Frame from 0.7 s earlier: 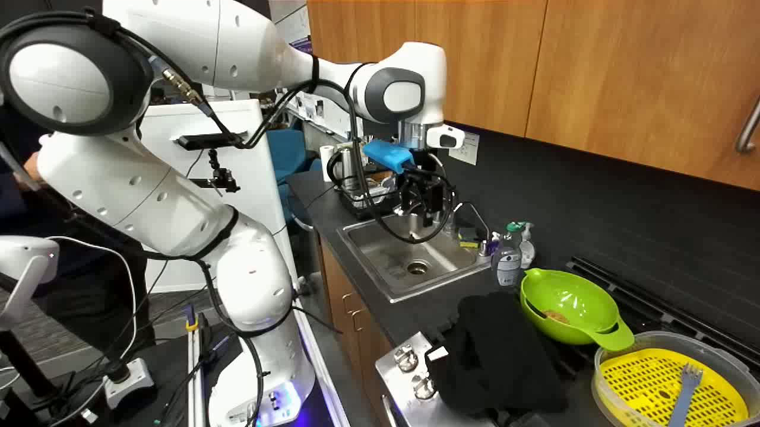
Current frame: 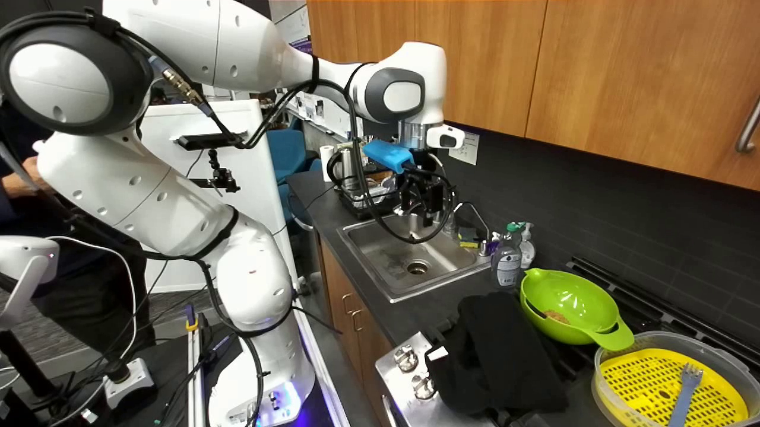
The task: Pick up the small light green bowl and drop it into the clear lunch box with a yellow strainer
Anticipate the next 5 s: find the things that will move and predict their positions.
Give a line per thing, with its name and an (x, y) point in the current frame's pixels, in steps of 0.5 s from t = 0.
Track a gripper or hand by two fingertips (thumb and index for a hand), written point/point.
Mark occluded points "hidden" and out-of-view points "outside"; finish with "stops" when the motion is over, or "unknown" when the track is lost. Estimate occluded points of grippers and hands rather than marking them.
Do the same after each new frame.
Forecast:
black robot gripper: (407, 217)/(431, 224) (423, 269)/(457, 275) (438, 322)/(484, 326) (439, 341)/(486, 350) (451, 332)/(495, 341) (477, 334)/(522, 343) outside outside outside outside outside
human hand on the left: (43, 157)/(57, 168) outside outside (29, 204)/(44, 214) (99, 166)/(118, 178) (113, 179)/(130, 187) (102, 190)/(119, 200) (90, 202)/(109, 212) (87, 211)/(106, 223) (86, 221)/(105, 232) (84, 228)/(103, 240)
human hand on the right: outside outside (104, 185)/(96, 200) (106, 185)/(97, 200) (109, 186)/(100, 198) outside outside outside outside outside (120, 185)/(113, 199)

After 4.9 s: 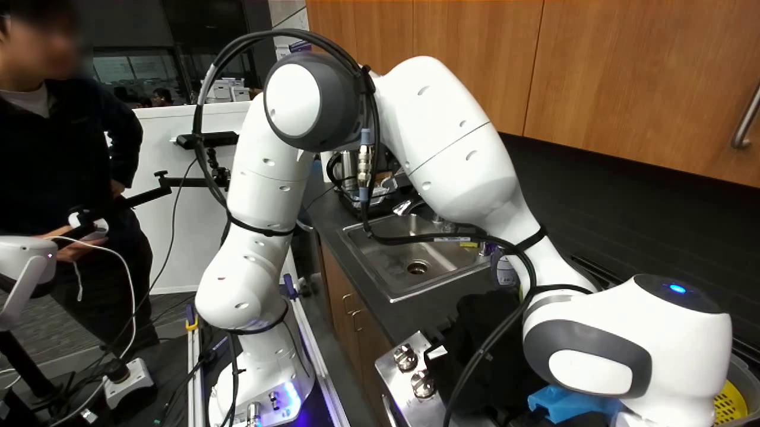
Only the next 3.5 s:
human hand on the left: (85, 229)/(104, 241) (73, 219)/(92, 231) (61, 207)/(82, 220) (60, 182)/(84, 192) (74, 149)/(95, 155) (75, 151)/(96, 157) stops

